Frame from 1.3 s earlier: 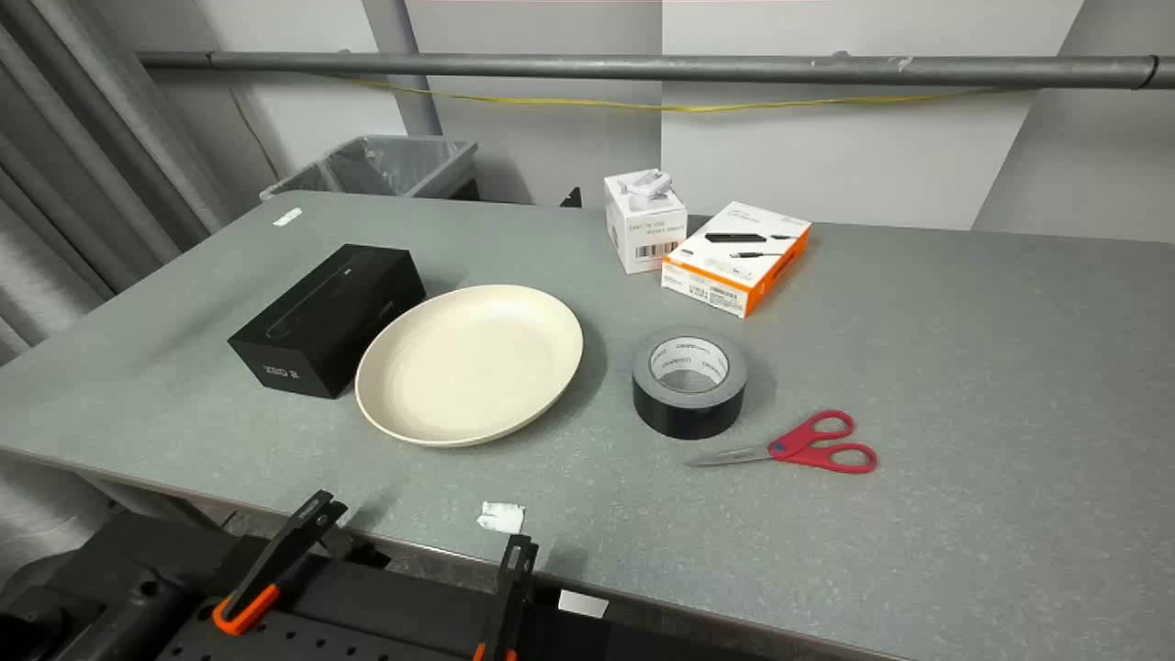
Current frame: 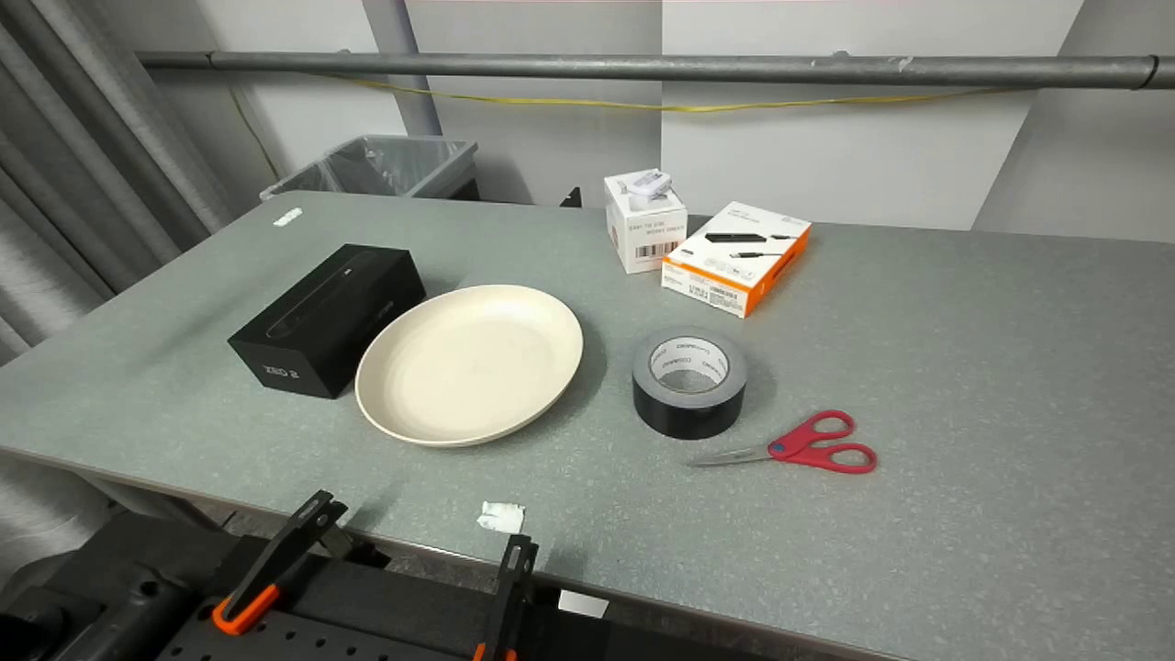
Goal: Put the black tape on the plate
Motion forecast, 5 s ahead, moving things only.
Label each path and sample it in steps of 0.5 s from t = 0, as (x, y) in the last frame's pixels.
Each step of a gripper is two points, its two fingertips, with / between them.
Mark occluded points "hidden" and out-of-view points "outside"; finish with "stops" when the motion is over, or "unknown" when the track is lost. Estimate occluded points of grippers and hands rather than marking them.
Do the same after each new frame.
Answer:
black tape roll: (688, 382) (688, 382) (688, 382) (688, 382) (688, 382) (688, 382) (688, 382) (676, 367) (637, 324) (598, 280) (532, 280)
robot gripper: outside (413, 75)/(532, 66) (430, 99)/(548, 96) (459, 158)/(564, 164) (548, 233)/(635, 251) (622, 296)/(693, 325) (633, 322)/(693, 355) (624, 323)/(676, 353) (590, 293)/(628, 315) (556, 264)/(580, 276) (492, 274)/(507, 282)

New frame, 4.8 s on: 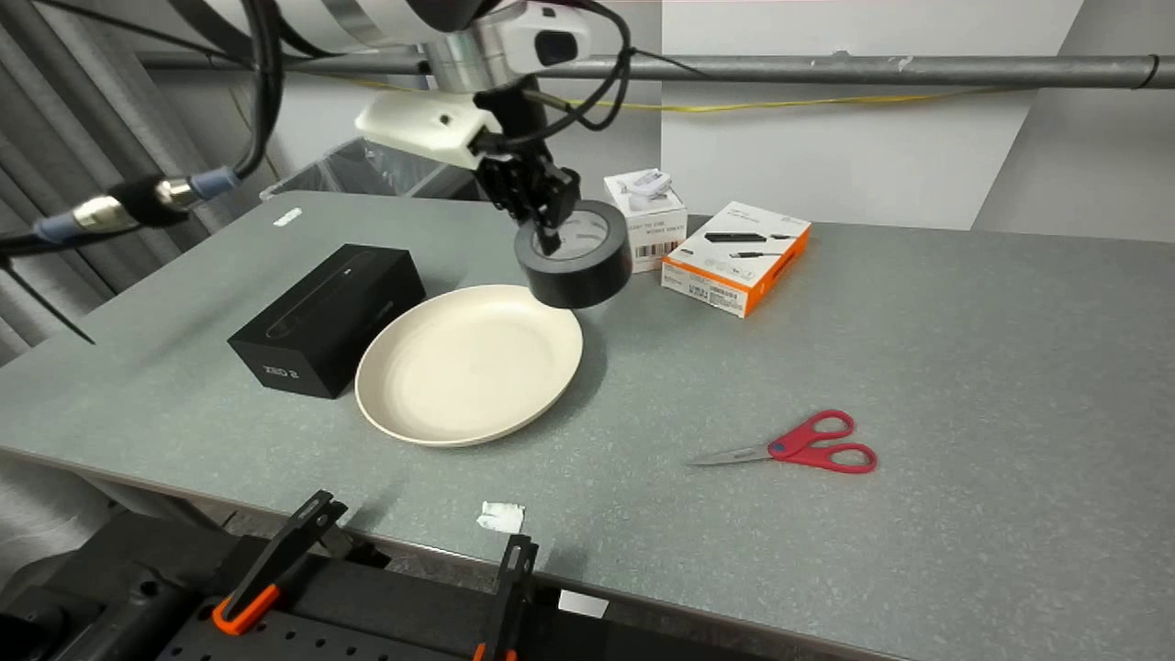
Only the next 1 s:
black tape roll: (575, 253) (468, 320) (469, 365)
robot gripper: (536, 246)/(551, 253) (426, 317)/(442, 324) (427, 360)/(443, 364)

